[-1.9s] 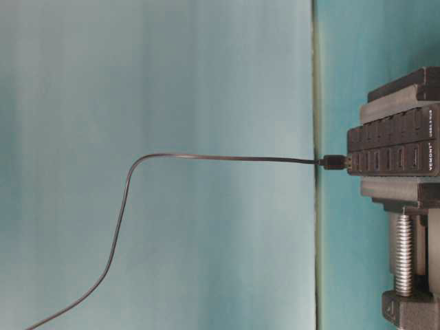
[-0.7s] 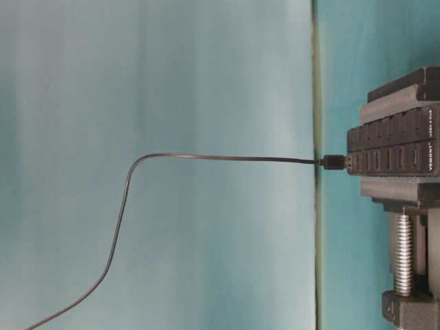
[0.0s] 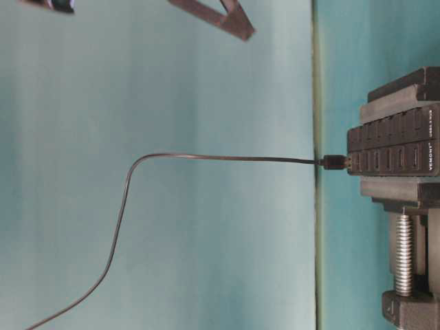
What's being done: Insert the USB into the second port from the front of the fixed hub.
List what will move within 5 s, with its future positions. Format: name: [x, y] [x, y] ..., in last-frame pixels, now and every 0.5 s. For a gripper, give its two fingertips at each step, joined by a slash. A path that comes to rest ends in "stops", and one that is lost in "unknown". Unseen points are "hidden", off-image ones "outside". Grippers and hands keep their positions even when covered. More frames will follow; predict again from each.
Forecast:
robot's right gripper: [249, 36]/[249, 36] [273, 84]/[273, 84] [288, 119]/[288, 119] [302, 138]/[302, 138] [311, 145]/[309, 144] [327, 157]/[305, 146] [327, 174]/[306, 160] [327, 178]/[307, 164] [329, 180]/[313, 169] [320, 175]/[318, 174] [321, 176]/[319, 175]

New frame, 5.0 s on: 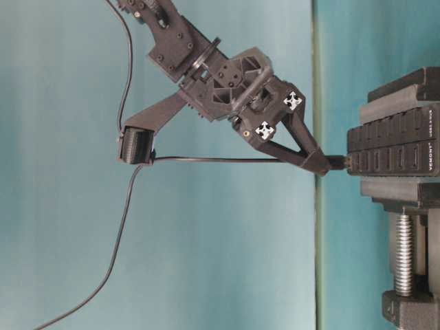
black USB plug with cable: [335, 162] [319, 162] [293, 164] [279, 168] [287, 171] [300, 171] [342, 163] [364, 161] [369, 160] [378, 159] [382, 159]
robot's right gripper: [321, 176]/[319, 175] [298, 178]/[296, 176] [271, 176]/[270, 175] [257, 179]/[256, 178] [265, 184]/[265, 182] [278, 185]/[278, 184] [327, 177]/[326, 176] [343, 178]/[341, 177] [349, 178]/[347, 177] [358, 177]/[356, 176] [363, 177]/[360, 176]

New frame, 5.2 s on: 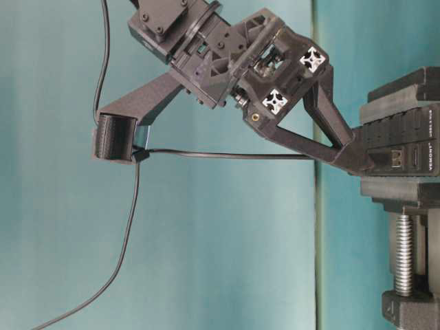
robot's right gripper: [363, 177]/[360, 176] [372, 174]/[369, 173] [378, 167]/[376, 167] [392, 162]/[389, 161] [393, 162]/[390, 161] [384, 170]/[379, 169] [386, 187]/[355, 175] [383, 189]/[352, 176] [373, 180]/[344, 169] [323, 149]/[303, 144] [289, 120]/[277, 122]

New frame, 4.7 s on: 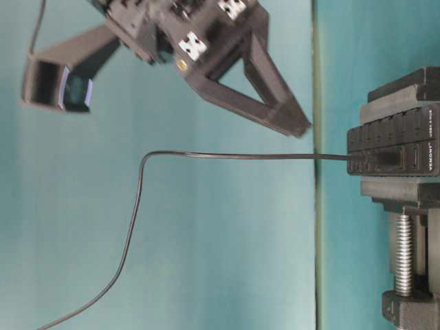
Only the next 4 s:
robot's right gripper: [308, 134]/[292, 132] [285, 112]/[274, 115] [270, 103]/[263, 108] [253, 91]/[250, 99] [258, 80]/[249, 93] [260, 78]/[247, 94] [252, 78]/[240, 94] [247, 79]/[236, 95] [242, 82]/[232, 97]

